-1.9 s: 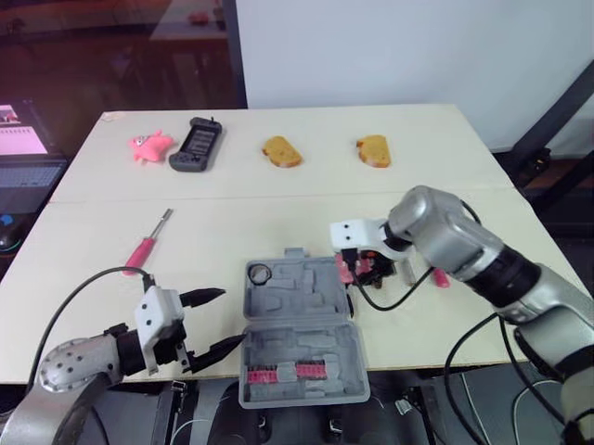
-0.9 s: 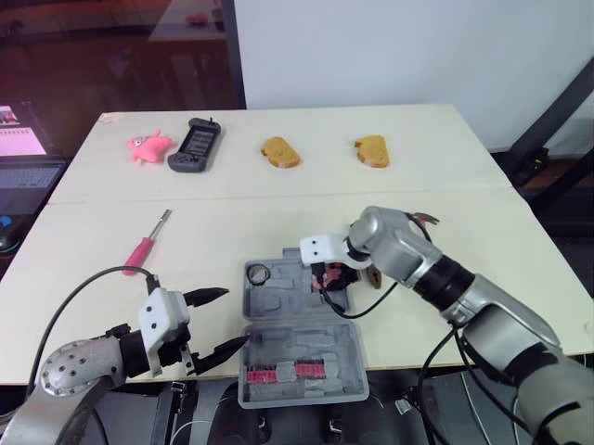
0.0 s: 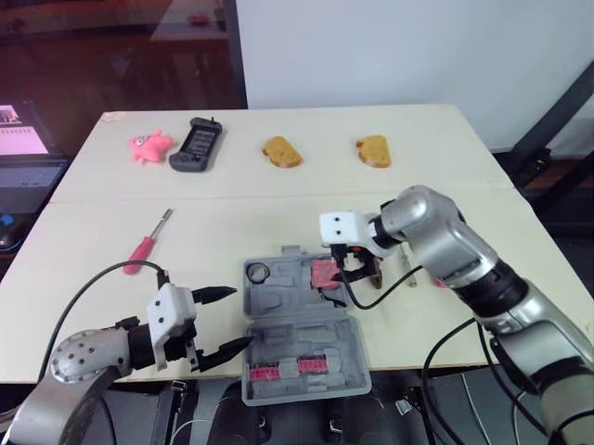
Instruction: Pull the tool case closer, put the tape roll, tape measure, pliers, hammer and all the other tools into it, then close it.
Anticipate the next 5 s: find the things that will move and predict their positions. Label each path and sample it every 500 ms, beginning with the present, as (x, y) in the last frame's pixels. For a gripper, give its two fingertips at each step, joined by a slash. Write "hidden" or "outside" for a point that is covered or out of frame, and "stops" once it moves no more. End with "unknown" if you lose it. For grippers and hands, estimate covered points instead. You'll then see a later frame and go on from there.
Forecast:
left gripper: (238, 290)/(255, 336) (237, 287)/(253, 334) (235, 284)/(250, 332) (234, 283)/(249, 331) (233, 283)/(248, 330) (221, 281)/(237, 325) (168, 284)/(191, 318) (76, 302)/(110, 323) (67, 285)/(102, 303) (169, 250)/(189, 285) (229, 249)/(236, 294)
right gripper: (329, 255)/(330, 278) (327, 257)/(328, 278) (325, 259)/(325, 279) (326, 260)/(324, 280) (327, 260)/(326, 279) (336, 249)/(332, 275) (388, 240)/(374, 273) (473, 251)/(448, 273) (486, 246)/(459, 266) (429, 249)/(406, 279) (411, 265)/(385, 292)

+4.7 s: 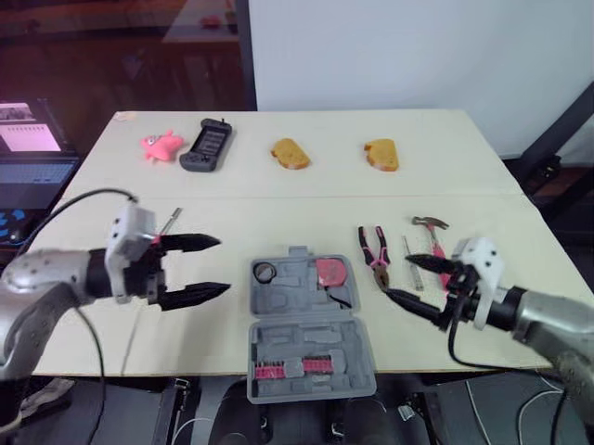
pink and black pliers: (375, 258) (375, 258) (375, 258) (375, 258) (370, 251) (347, 232) (312, 244) (293, 276) (285, 293) (282, 296) (282, 298)
left gripper: (221, 242)/(231, 286) (235, 254)/(239, 300) (243, 266)/(245, 314) (232, 269)/(239, 319) (230, 261)/(239, 311) (216, 270)/(228, 314) (201, 279)/(217, 319) (192, 289)/(210, 328) (187, 295)/(206, 334) stops
right gripper: (405, 258)/(382, 291) (416, 270)/(387, 293) (416, 282)/(385, 296) (385, 268)/(360, 280) (380, 265)/(373, 270) (365, 239)/(359, 247) (337, 240)/(334, 250) (318, 268)/(317, 278) (308, 284)/(308, 294) (304, 289)/(304, 298) (305, 291)/(305, 304)

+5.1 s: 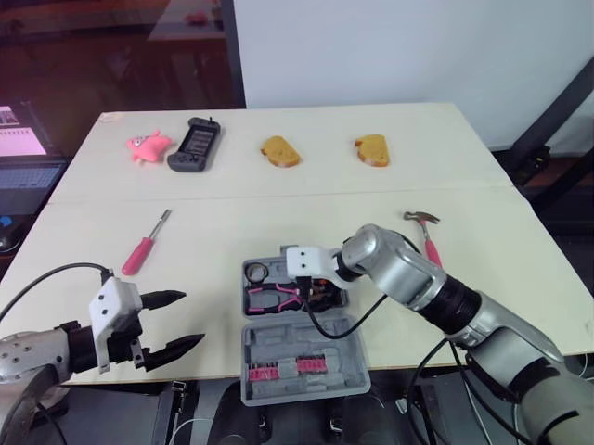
grey tool case: (303, 326) (303, 326) (303, 326) (303, 326) (303, 326) (302, 327) (301, 327) (302, 327) (303, 327) (301, 309) (297, 294)
pink tape measure: (323, 271) (323, 271) hidden hidden hidden hidden (321, 273) (322, 273) (323, 273) (325, 259) (323, 249)
pink and black pliers: (283, 299) (285, 299) (285, 300) (285, 300) (285, 300) (285, 300) (285, 300) (286, 300) (287, 300) (287, 285) (286, 272)
black tape roll: (256, 273) (256, 273) (256, 273) (256, 273) (256, 273) (256, 273) (256, 273) (257, 274) (257, 275) (260, 259) (260, 247)
left gripper: (187, 294)/(205, 334) (191, 290)/(208, 331) (194, 288)/(210, 329) (196, 285)/(212, 327) (198, 283)/(214, 325) (197, 295)/(206, 320) (200, 309)/(202, 317) (226, 315)/(227, 320) (251, 322)/(252, 324) (252, 303)/(254, 305) (251, 288)/(252, 289)
right gripper: (305, 291)/(306, 305) (285, 263)/(287, 293) (282, 264)/(284, 289) (284, 272)/(285, 287) (286, 279)/(286, 284) (330, 290)/(330, 292) (372, 300)/(372, 302) (359, 306)/(359, 308) (347, 311)/(347, 314) (342, 298)/(342, 301) (337, 286)/(337, 289)

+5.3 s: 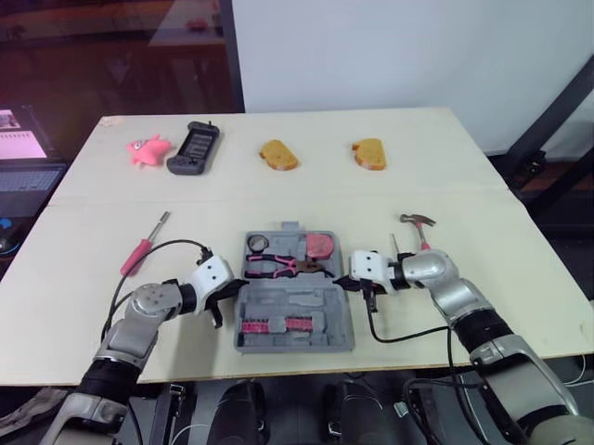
left gripper: (248, 281)/(249, 283) (248, 286)/(250, 288) (249, 285)/(251, 286) (250, 284)/(252, 285) (252, 283)/(254, 285) (236, 280)/(242, 288) (165, 279)/(186, 298) (88, 284)/(123, 305) (67, 286)/(104, 307) (179, 241)/(191, 281) (213, 238)/(220, 283)
right gripper: (332, 281)/(332, 284) (333, 283)/(333, 285) (333, 279)/(333, 282) (335, 280)/(335, 282) (336, 280)/(336, 283) (348, 277)/(347, 287) (398, 269)/(390, 294) (451, 260)/(434, 290) (457, 253)/(441, 283) (434, 260)/(414, 291) (421, 258)/(405, 283)

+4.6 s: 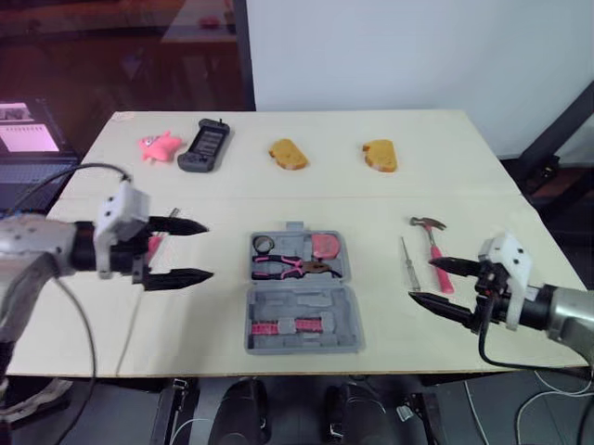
clear tester screwdriver: (410, 266) (410, 266) (409, 265) (408, 265) (407, 264) (406, 268) (400, 282) (388, 285) (376, 288) (366, 290) (366, 290)
left gripper: (208, 230)/(213, 274) (214, 240)/(222, 285) (220, 250)/(231, 295) (224, 257)/(237, 303) (224, 256)/(237, 301) (224, 256)/(238, 301) (223, 257)/(235, 301) (226, 256)/(237, 301) (230, 255)/(240, 300) (229, 260)/(240, 303) (220, 269)/(234, 313)
right gripper: (428, 261)/(407, 294) (420, 257)/(405, 280) (412, 253)/(402, 267) (404, 252)/(399, 258) (400, 259)/(396, 264) (400, 261)/(398, 265) (397, 272)/(394, 277) (396, 263)/(393, 276) (396, 254)/(392, 276) (387, 248)/(390, 285) (368, 269)/(384, 304)

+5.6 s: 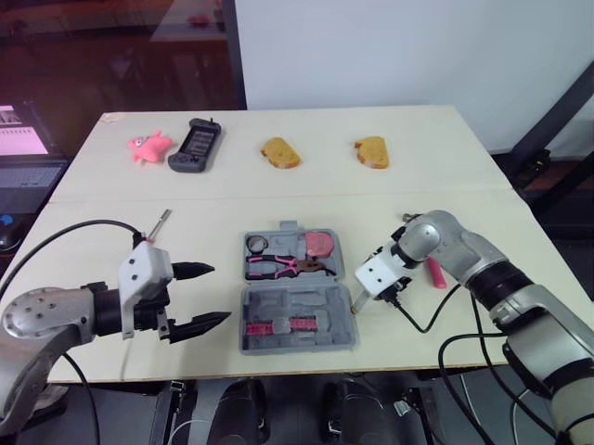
clear tester screwdriver: (368, 290) (374, 290) (370, 279) (331, 272) (299, 289) (280, 288) (275, 293) stops
left gripper: (214, 269)/(231, 312) (215, 265)/(232, 308) (214, 264)/(231, 307) (208, 268)/(224, 311) (197, 275)/(213, 316) (188, 286)/(207, 327) (184, 297)/(205, 339) (184, 303)/(207, 343) (183, 302)/(206, 342) (182, 301)/(205, 341) (182, 297)/(205, 337)
right gripper: (370, 285)/(377, 297) (376, 285)/(380, 292) (373, 276)/(375, 280) (338, 270)/(338, 276) (305, 287)/(306, 292) (286, 286)/(287, 291) (280, 289)/(281, 295) (274, 287)/(275, 293) (266, 284)/(267, 290) (257, 282)/(258, 288) (250, 285)/(249, 290)

